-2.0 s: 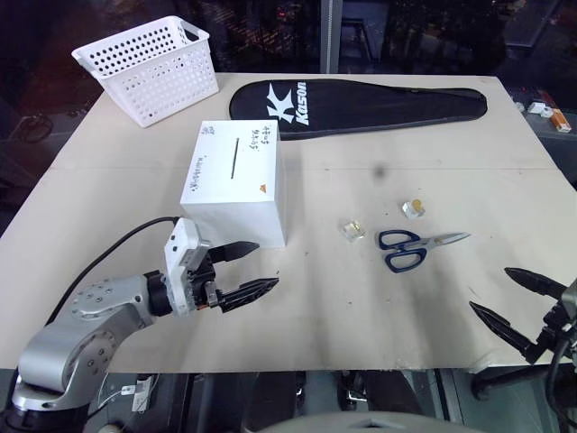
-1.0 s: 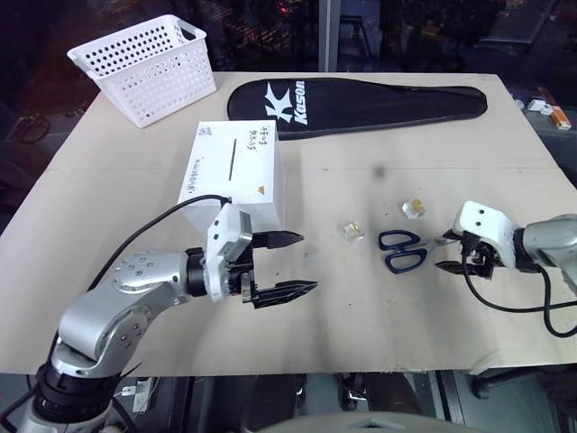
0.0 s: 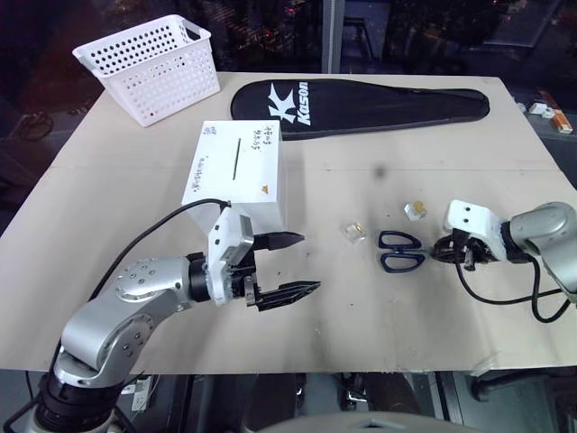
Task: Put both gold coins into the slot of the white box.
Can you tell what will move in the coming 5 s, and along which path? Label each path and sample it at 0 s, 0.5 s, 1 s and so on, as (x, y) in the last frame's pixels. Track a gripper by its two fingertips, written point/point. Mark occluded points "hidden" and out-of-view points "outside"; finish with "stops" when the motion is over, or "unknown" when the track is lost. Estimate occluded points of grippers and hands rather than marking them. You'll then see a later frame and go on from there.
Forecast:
blue-handled scissors: (417, 252) (441, 276) (467, 265) (483, 259) stops
left gripper: (305, 237)/(321, 283) (307, 236)/(323, 282) (310, 230)/(326, 275) (311, 224)/(327, 267) (306, 212)/(327, 256) (300, 208)/(323, 250) (293, 182)/(313, 226) (300, 175)/(318, 223) (307, 178)/(325, 225) (312, 178)/(329, 217) (318, 176)/(331, 206)
right gripper: (432, 248)/(431, 253) (462, 286)/(461, 290) (445, 241)/(443, 245) (426, 208)/(423, 211) (414, 204)/(412, 207) (410, 202)/(409, 206) (409, 201)/(408, 205) (409, 201)/(408, 205) (410, 202)/(408, 206) (400, 195)/(398, 199) (387, 186)/(385, 190)

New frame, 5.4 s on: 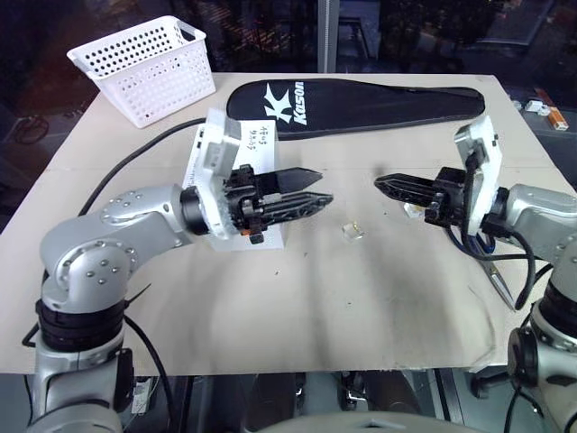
gold coin: (417, 204) (417, 204) (417, 204) (417, 204) (419, 203) (371, 172) (341, 186) (344, 183) (347, 180) (344, 182) (342, 186)
left gripper: (323, 175)/(334, 197) (327, 184)/(338, 208) (326, 194)/(337, 220) (325, 196)/(336, 222) (324, 197)/(334, 222) (325, 181)/(327, 187) (334, 177)/(333, 184) (334, 176)/(334, 183) (333, 175)/(334, 182) (334, 177)/(336, 185) (335, 179)/(337, 187)
right gripper: (376, 179)/(374, 183) (412, 200)/(411, 204) (419, 205)/(419, 210) (418, 203)/(418, 209) (419, 203)/(418, 206) (372, 171)/(371, 177) (344, 183)/(342, 191) (347, 180)/(344, 189) (350, 178)/(347, 186) (347, 179)/(345, 187) (346, 183)/(343, 192)

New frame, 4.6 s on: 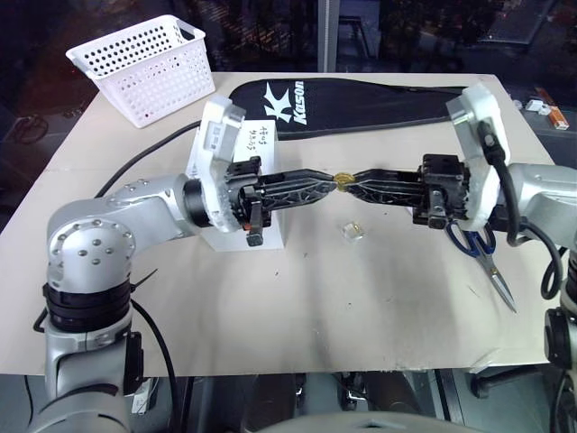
gold coin: (343, 182) (342, 187) (337, 189) (327, 179) (283, 132) (235, 133) (226, 150) (232, 151) (236, 151) stops
left gripper: (334, 178)/(336, 186) (335, 180)/(337, 188) (332, 182)/(334, 191) (323, 175)/(325, 180) (279, 131)/(282, 134) (234, 135)/(237, 136) (225, 152)/(229, 153) (231, 154)/(235, 154) (235, 155)/(239, 156) stops
right gripper: (347, 180)/(344, 188) (345, 184)/(343, 193) (340, 185)/(337, 194) (345, 179)/(338, 198) (381, 150)/(360, 204) (414, 131)/(395, 191) (406, 127)/(391, 189) (400, 129)/(384, 193) (398, 129)/(381, 193) (396, 131)/(379, 194) (393, 134)/(377, 197)

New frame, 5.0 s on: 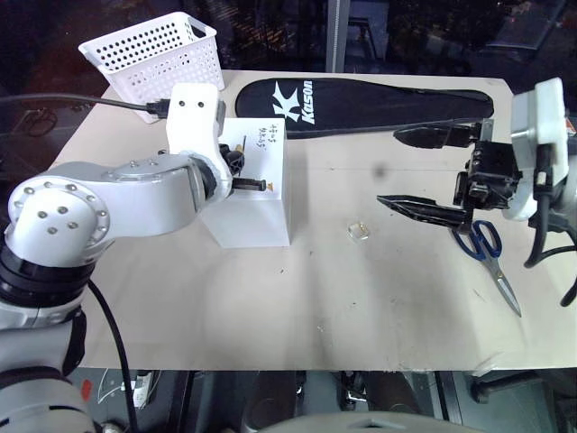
gold coin: (355, 226) (355, 226) (355, 226) (355, 226) (355, 226) (355, 226) (355, 226) (355, 226) (355, 226) (355, 226) (330, 214)
left gripper: (237, 154)/(241, 155) (236, 154)/(240, 155) (222, 152)/(253, 155) (238, 117)/(275, 118) (276, 217)/(300, 262) (271, 229)/(293, 274) (273, 222)/(298, 265) (272, 227)/(297, 270) (271, 233)/(295, 276) (273, 227)/(297, 271) (309, 209)/(321, 230)
right gripper: (393, 134)/(377, 197) (392, 136)/(375, 199) (391, 136)/(375, 199) (408, 153)/(388, 201) (375, 206)/(346, 229) (366, 212)/(350, 226) (361, 217)/(347, 228) (357, 220)/(349, 227) (356, 223)/(352, 228) (357, 224)/(354, 227) (332, 210)/(329, 217)

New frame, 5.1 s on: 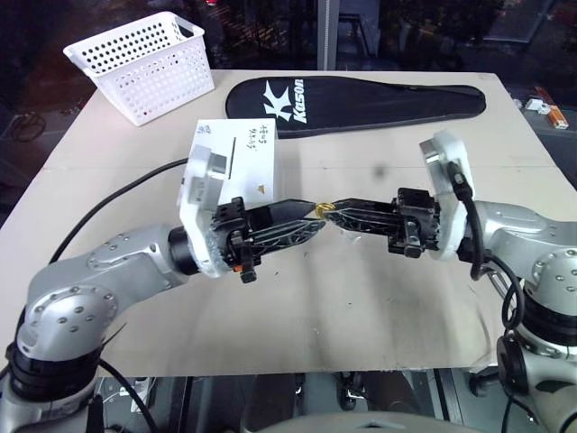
gold coin: (325, 211) (330, 213) (329, 216) (326, 221) (332, 220) (329, 218) (327, 217) (326, 218) (326, 216) (329, 211) (325, 197)
left gripper: (316, 205)/(325, 222) (316, 205)/(319, 210) (315, 208)/(319, 220) (316, 215)/(316, 220) (316, 222)/(318, 226) (318, 219)/(320, 225) (318, 216)/(321, 228) (318, 218)/(320, 224) (319, 215)/(321, 221) (321, 211)/(323, 215) (317, 198)/(320, 202)
right gripper: (327, 207)/(324, 215) (331, 208)/(327, 215) (330, 212)/(326, 218) (328, 216)/(325, 223) (333, 216)/(329, 223) (331, 214)/(327, 221) (329, 214)/(325, 220) (328, 214)/(325, 221) (328, 211)/(324, 218) (330, 205)/(323, 219) (343, 191)/(327, 232)

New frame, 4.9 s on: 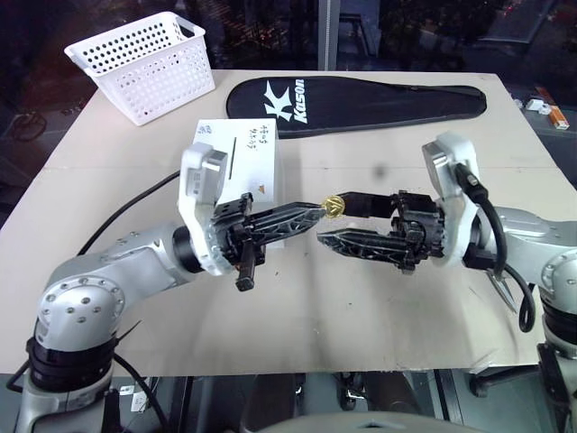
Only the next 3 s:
gold coin: (333, 207) (297, 160) (223, 145) (226, 152) (237, 151) (240, 154) hidden
left gripper: (324, 207)/(326, 211) (291, 163)/(293, 167) (220, 148)/(223, 149) (224, 155)/(227, 157) (235, 156)/(239, 157) (238, 157)/(243, 159) (268, 161)/(291, 172)
right gripper: (332, 198)/(316, 236) (386, 165)/(370, 213) (431, 135)/(417, 190) (432, 137)/(421, 195) (432, 139)/(421, 198) (433, 139)/(421, 198) (425, 168)/(410, 214)

